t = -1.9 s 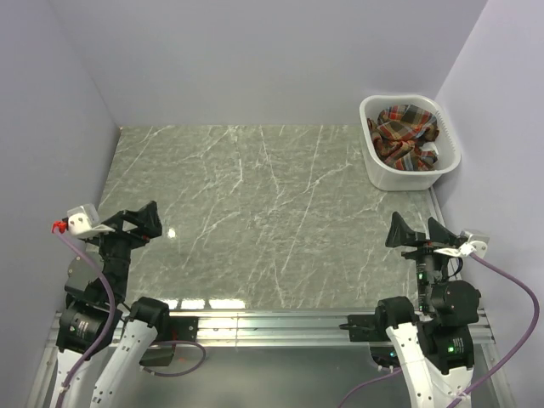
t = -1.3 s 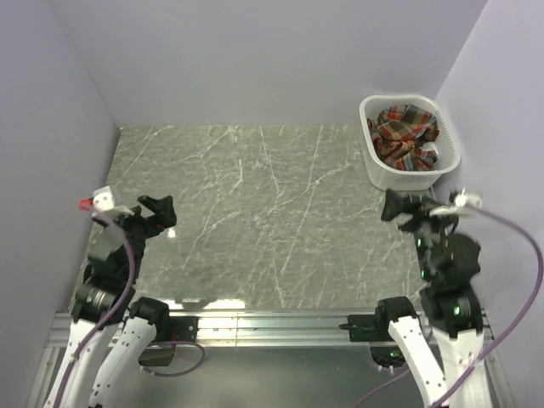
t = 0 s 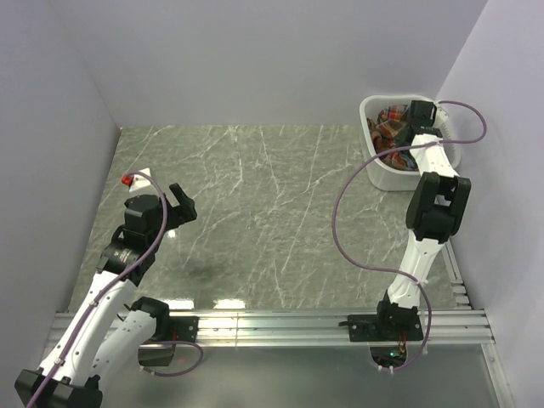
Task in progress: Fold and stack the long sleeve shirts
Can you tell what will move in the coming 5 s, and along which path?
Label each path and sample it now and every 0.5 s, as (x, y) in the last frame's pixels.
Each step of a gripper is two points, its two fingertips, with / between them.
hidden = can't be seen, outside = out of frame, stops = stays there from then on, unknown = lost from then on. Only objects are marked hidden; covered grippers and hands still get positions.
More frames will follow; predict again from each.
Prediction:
red plaid shirt: (403, 138) (389, 99) (344, 87) (253, 124) (221, 171) (227, 202) (225, 202) (224, 203) (238, 213) (242, 217) (241, 217)
robot's left gripper: (163, 210)/(192, 201) (163, 209)/(191, 200) (159, 208)/(188, 198) (154, 208)/(183, 198) (147, 208)/(176, 196) (158, 208)/(185, 193) (168, 181)/(186, 163) (184, 180)/(194, 169) (203, 225)/(213, 210) (179, 213)/(194, 195) (171, 215)/(189, 199)
robot's right gripper: (400, 144)/(402, 146) (408, 89)/(408, 89) outside (237, 28)/(237, 28) (241, 137)/(251, 126) (280, 213)/(300, 203) (267, 216)/(286, 209) (267, 228)/(283, 224) (291, 190)/(305, 189) (261, 212)/(274, 198) (257, 231)/(263, 219)

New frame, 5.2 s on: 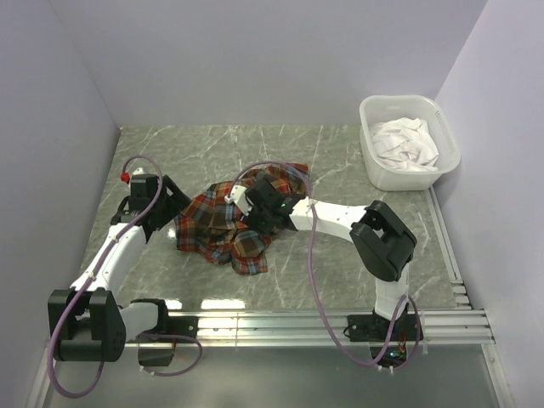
red plaid shirt: (241, 217) (241, 217) (241, 217) (240, 217) (243, 219) (255, 218) (260, 219) (262, 218) (263, 217) (271, 165) (286, 186)
robot's left gripper: (171, 216)/(189, 200) (171, 216)/(189, 200) (171, 216)/(190, 201) (173, 217)/(191, 202) (176, 218)/(193, 202) (186, 233)/(201, 215) (177, 246)/(191, 225) (184, 252)/(193, 238) (183, 201)/(183, 201) (132, 101)/(132, 101) (118, 135)/(118, 134)
robot's right gripper: (257, 229)/(262, 219) (257, 220)/(262, 212) (250, 218)/(254, 211) (256, 216)/(256, 216) (283, 161)/(283, 161) (326, 187)/(326, 187) (332, 193)/(332, 193) (334, 195)/(334, 195) (339, 179)/(339, 179) (336, 87)/(336, 87) (363, 123)/(363, 123)

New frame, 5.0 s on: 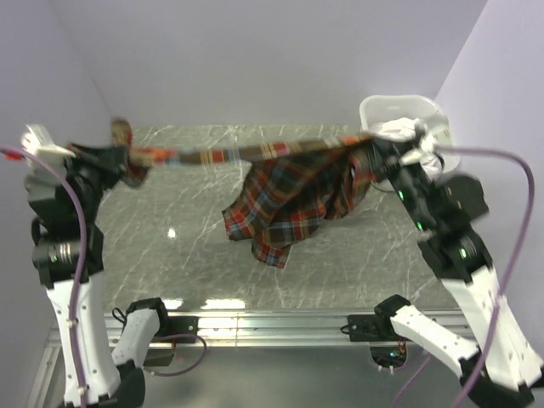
red plaid shirt: (287, 188) (289, 209) (290, 229) (292, 247) (292, 247) (292, 247) (290, 243) (280, 223) (266, 206) (253, 177) (278, 152)
robot's left gripper: (123, 146)/(124, 145) (151, 214)/(167, 199) (214, 201)/(229, 186) (242, 196)/(254, 185) (233, 205)/(250, 195) (235, 204)/(249, 197) (244, 204)/(244, 204) (230, 156)/(230, 156) (152, 120)/(152, 120) (150, 65)/(150, 65) (112, 87)/(112, 87)
robot's right gripper: (365, 133)/(365, 133) (363, 232)/(363, 232) (337, 247)/(337, 247) (338, 241)/(338, 241) (337, 239)/(337, 239) (337, 238)/(337, 238) (337, 238)/(337, 238) (347, 217)/(347, 217) (362, 195)/(362, 195) (362, 142)/(362, 142) (386, 132)/(386, 132)

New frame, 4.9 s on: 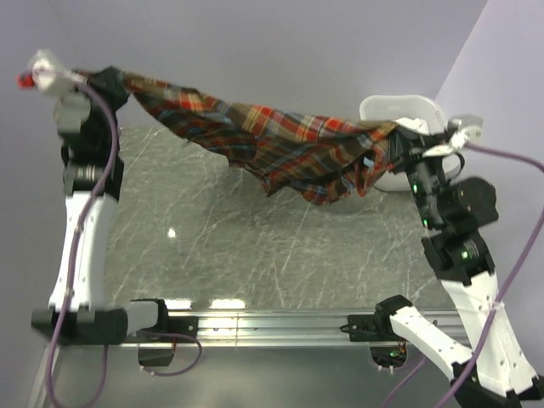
red plaid shirt: (277, 143) (281, 198) (272, 193) (264, 193) (263, 189) (263, 189) (258, 198) (248, 201) (247, 186) (262, 147) (246, 208)
robot's left gripper: (112, 68)/(112, 68) (151, 200)/(151, 200) (153, 157)/(154, 157) (164, 163)/(164, 163) (165, 168)/(166, 168) (165, 169)/(165, 168) (163, 170)/(163, 170) (158, 170)/(158, 170) (148, 79)/(148, 79) (109, 72)/(109, 72) (122, 203)/(122, 203)
robot's right gripper: (389, 120)/(389, 120) (359, 190)/(359, 190) (355, 136)/(361, 137) (295, 189)/(314, 180) (272, 240)/(283, 224) (275, 232)/(278, 227) (276, 191)/(276, 191) (294, 206)/(294, 206) (326, 110)/(326, 110) (362, 104)/(362, 104) (281, 253)/(281, 253)

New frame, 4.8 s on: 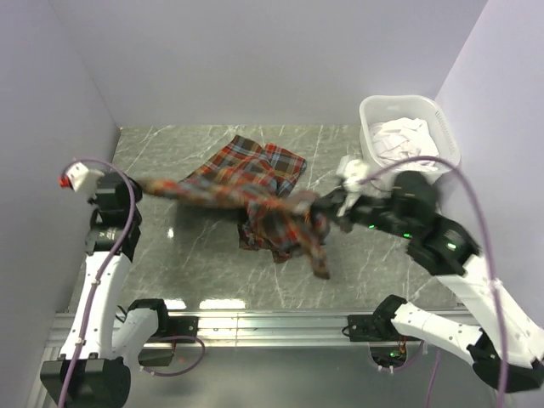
red plaid shirt: (252, 199) (234, 228) (232, 231) (231, 232) (231, 232) (235, 228) (244, 222) (246, 220) (245, 220) (244, 223) (244, 229)
robot's left gripper: (122, 182)/(122, 182) (107, 204)/(116, 190) (167, 193)/(191, 178) (201, 236)/(223, 223) (198, 250)/(216, 233) (195, 248)/(209, 228) (193, 253)/(210, 232) (190, 183)/(212, 167) (205, 165)/(223, 155) (183, 178)/(196, 164) (161, 214)/(172, 193)
robot's right gripper: (306, 204)/(306, 204) (258, 288)/(265, 266) (280, 186)/(301, 185) (274, 189)/(291, 195) (272, 199)/(278, 202) (297, 155)/(297, 155) (309, 109)/(329, 115) (313, 194)/(332, 200) (301, 207)/(311, 211) (315, 216)/(325, 220) (329, 202)/(343, 208)

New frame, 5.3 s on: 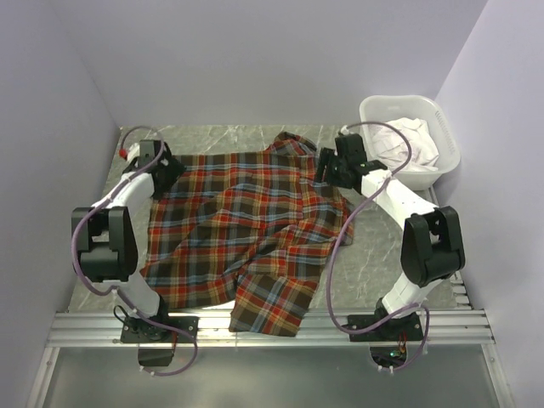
red plaid shirt: (243, 231) (243, 231) (244, 235) (245, 244) (244, 248) (245, 249) (245, 249) (246, 243) (248, 229) (243, 232) (243, 232)
robot's left gripper: (164, 193)/(181, 173) (186, 193)/(208, 178) (187, 201)/(208, 187) (180, 234)/(203, 220) (180, 238)/(203, 223) (180, 238)/(204, 224) (182, 238)/(205, 223) (182, 238)/(205, 223) (186, 211)/(209, 196) (187, 189)/(207, 173) (182, 190)/(201, 174)
robot's right gripper: (316, 179)/(334, 183) (295, 137)/(313, 136) (287, 158)/(291, 158) (283, 193)/(283, 193) (282, 249)/(298, 242) (280, 174)/(301, 173) (280, 179)/(294, 178) (284, 169)/(284, 169) (291, 79)/(291, 79) (282, 87)/(302, 80) (299, 156)/(317, 156)

